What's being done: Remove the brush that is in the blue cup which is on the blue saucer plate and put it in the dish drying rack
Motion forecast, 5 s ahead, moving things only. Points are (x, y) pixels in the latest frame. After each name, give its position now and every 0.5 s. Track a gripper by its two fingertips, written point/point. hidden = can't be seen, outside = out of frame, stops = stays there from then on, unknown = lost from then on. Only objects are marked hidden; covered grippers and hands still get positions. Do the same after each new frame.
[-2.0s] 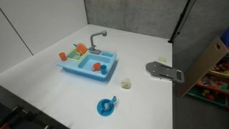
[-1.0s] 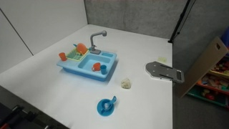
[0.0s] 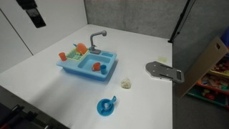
gripper: (42, 27)/(40, 22) (66, 54)/(62, 45) (76, 69)/(71, 58) (76, 68)/(71, 57) (86, 75)/(81, 62) (105, 85)/(99, 73) (116, 97)/(110, 84) (118, 101)/(111, 88) (119, 100)/(112, 87) (120, 103)/(113, 90) (119, 105)/(112, 93)

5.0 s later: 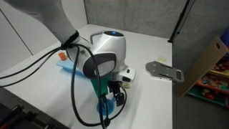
blue dish brush: (110, 102) (110, 102) (110, 102) (110, 102) (110, 102) (109, 102) (106, 94) (103, 83) (102, 82) (101, 81) (98, 75)
gripper: (119, 105)/(112, 93) (119, 104)/(112, 94) (119, 102)/(114, 95) (119, 102)/(114, 95) (117, 102)/(115, 98) (117, 102)/(114, 98) (114, 96)/(111, 92) (110, 81)/(107, 77) (109, 80)/(106, 77) (108, 80)/(105, 76) (105, 73)/(102, 69)

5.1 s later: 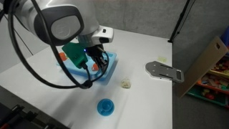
blue dish brush: (97, 73) (90, 64) (86, 60) (81, 56) (80, 55) (78, 51) (75, 48) (76, 51) (77, 53) stops
gripper: (104, 71)/(101, 68) (95, 61)/(92, 59) (87, 53)/(84, 51) (85, 52)/(82, 50) (85, 52)/(82, 50) (82, 48)/(80, 46) (79, 43)/(77, 42) (81, 48)/(79, 46) (80, 50)/(78, 48) stops

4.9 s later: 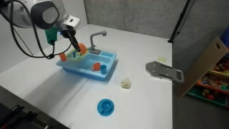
gripper: (80, 51)/(78, 48) (79, 52)/(79, 49) (81, 52)/(80, 50) (81, 52)/(81, 50) (81, 53)/(82, 50) (83, 55)/(83, 53) (84, 58)/(84, 55) (82, 59)/(83, 52) (81, 57)/(82, 49) (79, 52)/(77, 45) (77, 48)/(72, 42)

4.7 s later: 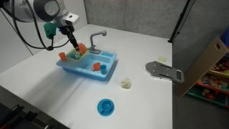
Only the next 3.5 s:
gripper: (78, 50)/(74, 44) (76, 46)/(71, 40) (73, 43)/(67, 37) (68, 35)/(60, 29) (60, 21)/(50, 18) (47, 11)/(33, 10) (32, 5)/(12, 2) (24, 5)/(2, 0)

